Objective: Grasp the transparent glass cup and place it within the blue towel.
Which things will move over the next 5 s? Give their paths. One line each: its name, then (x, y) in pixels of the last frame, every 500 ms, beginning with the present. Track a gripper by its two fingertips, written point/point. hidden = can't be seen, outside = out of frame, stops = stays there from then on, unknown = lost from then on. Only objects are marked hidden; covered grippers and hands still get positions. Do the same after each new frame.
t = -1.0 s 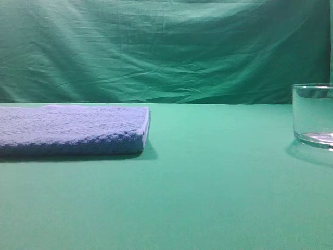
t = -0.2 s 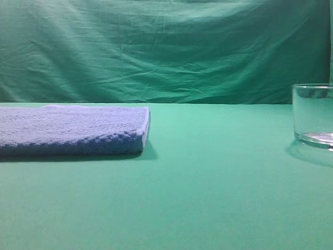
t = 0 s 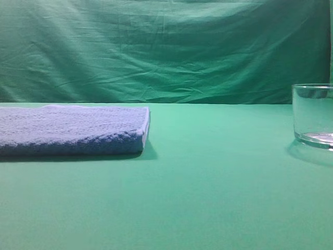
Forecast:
transparent glass cup: (322, 116) (322, 116) (322, 116) (322, 116) (322, 116) (322, 116) (322, 116) (321, 116) (314, 110) (260, 58) (113, 24)
black robot gripper: outside outside outside outside outside outside outside outside outside (282, 68)/(296, 68) (130, 32)/(143, 33)

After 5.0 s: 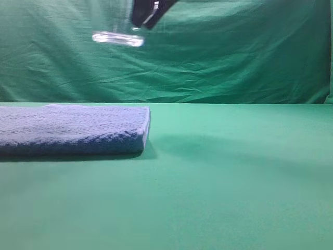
transparent glass cup: (119, 19) (51, 82) (55, 91) (58, 98) stops
black robot gripper: (136, 26)/(149, 28) (66, 92)/(78, 91) (76, 66)/(101, 65) (84, 46)/(117, 47) outside outside outside outside outside outside outside

